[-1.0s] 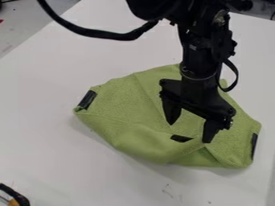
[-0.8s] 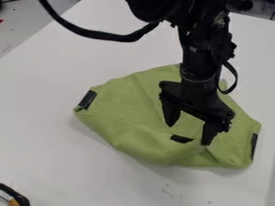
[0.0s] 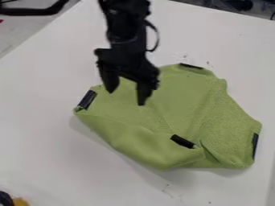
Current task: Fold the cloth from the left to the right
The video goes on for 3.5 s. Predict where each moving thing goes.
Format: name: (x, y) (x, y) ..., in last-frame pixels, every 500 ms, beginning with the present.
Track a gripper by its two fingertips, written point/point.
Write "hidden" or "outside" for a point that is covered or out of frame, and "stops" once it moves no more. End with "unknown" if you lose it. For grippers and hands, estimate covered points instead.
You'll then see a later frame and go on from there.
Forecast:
green cloth: (174, 118) (174, 118) (174, 118) (171, 117) (168, 116) (172, 117) (182, 120) (190, 123)
black robot gripper: (110, 93)/(141, 105) (85, 99)/(110, 108) (75, 99)/(97, 107) (84, 88)/(98, 92) (93, 76)/(100, 78) (124, 83)/(128, 84) (169, 101)/(175, 104) (205, 116)/(212, 119)

